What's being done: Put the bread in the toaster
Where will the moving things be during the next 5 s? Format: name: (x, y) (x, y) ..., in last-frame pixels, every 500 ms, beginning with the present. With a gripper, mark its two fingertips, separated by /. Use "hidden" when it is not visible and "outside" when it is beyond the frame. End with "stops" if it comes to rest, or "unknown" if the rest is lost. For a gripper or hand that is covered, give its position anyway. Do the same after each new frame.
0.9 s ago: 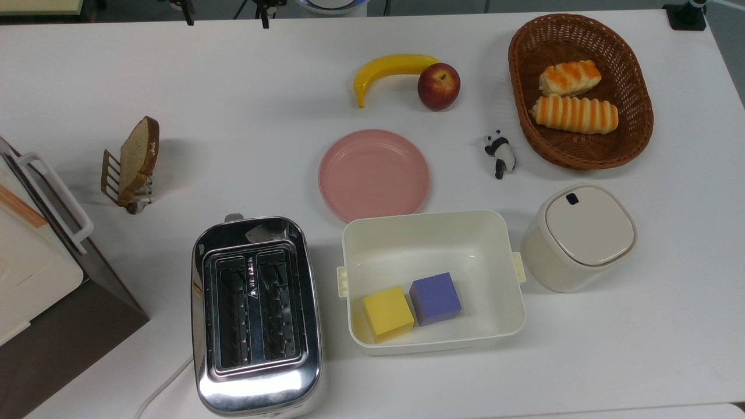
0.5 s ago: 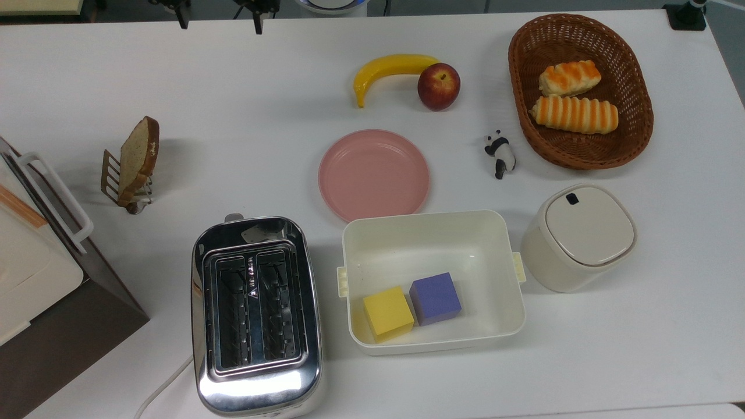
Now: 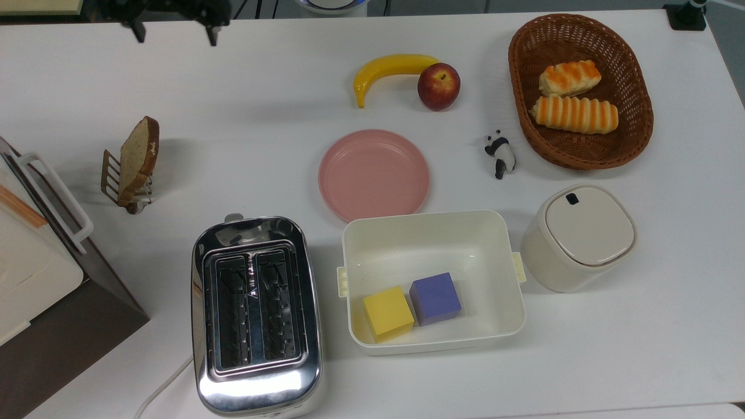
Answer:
slice of bread: (138, 162) (138, 162) (138, 162) (128, 163) (113, 163) (122, 159) (155, 174) (224, 223) (266, 252) (266, 265) (262, 267)
gripper: (145, 38)/(211, 42) (117, 92)/(179, 98) (108, 121)/(166, 127) (120, 131)/(155, 133) (110, 130)/(119, 130) (102, 114)/(111, 115) (150, 125)/(160, 125) (214, 175)/(225, 175) (258, 208)/(268, 207) (260, 222)/(270, 221) (257, 223)/(267, 222)

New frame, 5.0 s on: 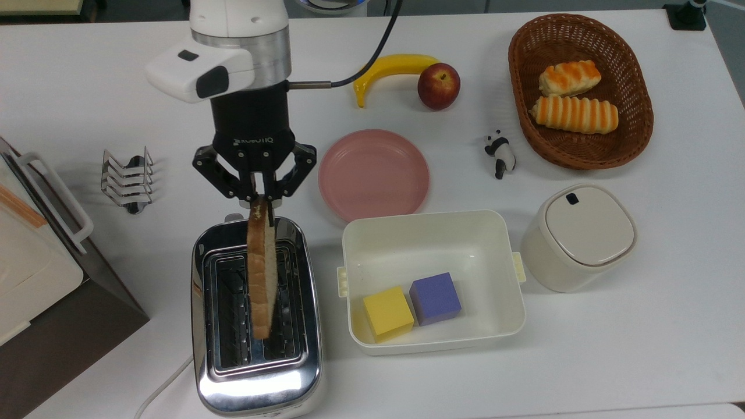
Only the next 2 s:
slice of bread: (262, 268) (256, 257) (280, 307) (267, 305) (267, 305)
gripper: (258, 223)/(268, 223) (246, 210)/(258, 210) (219, 206)/(278, 206) (231, 186)/(302, 185) (246, 69)/(314, 68)

